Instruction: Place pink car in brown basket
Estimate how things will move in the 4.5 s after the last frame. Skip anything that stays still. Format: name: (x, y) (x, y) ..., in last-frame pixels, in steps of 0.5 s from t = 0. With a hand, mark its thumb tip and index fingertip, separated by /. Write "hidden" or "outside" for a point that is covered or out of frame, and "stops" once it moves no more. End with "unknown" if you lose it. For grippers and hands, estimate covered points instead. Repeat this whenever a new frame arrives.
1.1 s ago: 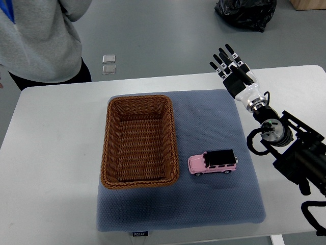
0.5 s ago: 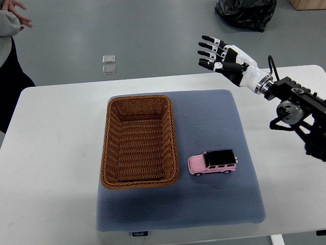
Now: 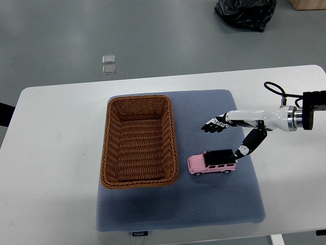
pink toy car with black roof: (212, 163) (212, 163) (212, 163) (212, 163) (198, 153) (175, 136) (152, 120) (145, 127) (141, 141) (139, 148)
black and white robot hand: (231, 159)/(202, 129) (228, 167)/(203, 137) (223, 171)/(200, 142) (218, 172)/(200, 149) (203, 161)/(187, 141) (181, 143)/(165, 124) (159, 126)/(143, 107) (152, 123)/(134, 99) (149, 123)/(129, 92) (154, 85)/(148, 47)

